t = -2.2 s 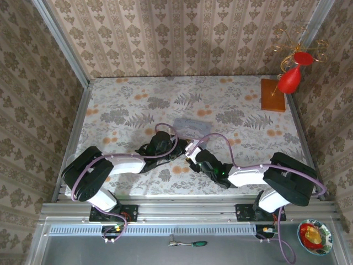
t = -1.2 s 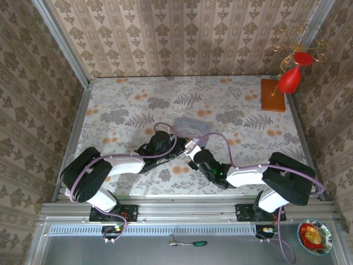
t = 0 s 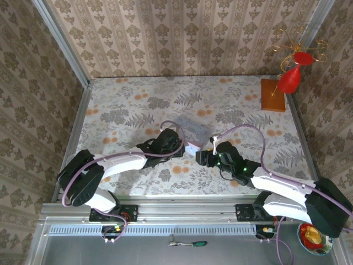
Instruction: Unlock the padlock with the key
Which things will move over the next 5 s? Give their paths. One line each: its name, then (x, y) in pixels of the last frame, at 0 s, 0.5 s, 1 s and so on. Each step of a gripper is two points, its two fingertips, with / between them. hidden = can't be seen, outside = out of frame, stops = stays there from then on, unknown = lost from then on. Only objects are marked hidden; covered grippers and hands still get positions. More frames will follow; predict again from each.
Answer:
light blue tin box: (191, 135) (196, 139) (197, 138) (197, 138) (202, 131) stops
small black padlock: hidden hidden hidden (187, 153) (194, 152) (196, 149) (195, 149) (194, 149) (192, 149) hidden (199, 145)
robot's left gripper: (181, 147)/(183, 147) (185, 152)/(186, 153) (174, 145)/(184, 147) (156, 136)/(166, 136) (162, 138)/(172, 138) (173, 127)/(183, 127) (174, 129)/(184, 129) (173, 130)/(183, 130) (174, 131)/(184, 131) (173, 132)/(183, 131) (178, 135)/(188, 135)
robot's right gripper: (197, 153)/(208, 151) (200, 153)/(212, 154) (199, 154)/(209, 156) (180, 162)/(192, 161) (194, 149)/(204, 149) (198, 153)/(204, 154) (194, 151)/(199, 153) (195, 150)/(197, 150) (193, 146)/(197, 148) (190, 146)/(195, 148) (203, 144)/(209, 146)

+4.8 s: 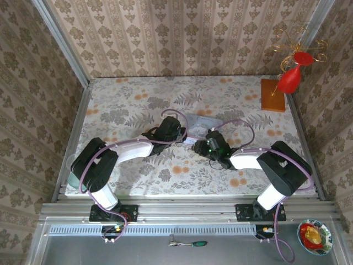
light blue tin box: (202, 131) (206, 130) stops
small black padlock: (195, 147) (205, 143) (214, 140) hidden hidden hidden hidden (208, 157) (205, 163) (201, 168) (201, 168)
robot's left gripper: (174, 132)/(184, 132) (181, 138)/(191, 138) (185, 138)/(195, 138) (185, 138)/(195, 138) (185, 138)/(195, 138) (186, 139)/(196, 139) (186, 138)/(196, 139) (167, 134)/(178, 135) (142, 142)/(154, 143) (139, 145)/(151, 145) (136, 145)/(149, 144)
robot's right gripper: (196, 146)/(201, 148) (207, 146)/(215, 149) (206, 150)/(213, 154) (206, 147)/(211, 150) (211, 147)/(213, 148) (213, 144)/(214, 146) (217, 146)/(217, 148) (213, 154)/(215, 154) (199, 171)/(200, 171) (201, 175)/(205, 175) (206, 166)/(216, 167)

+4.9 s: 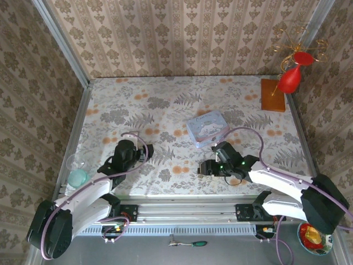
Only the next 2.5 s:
robot's left gripper: (138, 145)/(150, 145) (117, 129)/(137, 127) (109, 132)/(129, 134) (102, 128)/(122, 127) stops
robot's right gripper: (203, 169)/(213, 169) (219, 134)/(236, 135) (236, 130)/(254, 129) (236, 125)/(254, 125) (235, 122)/(254, 122) (235, 122)/(254, 122)

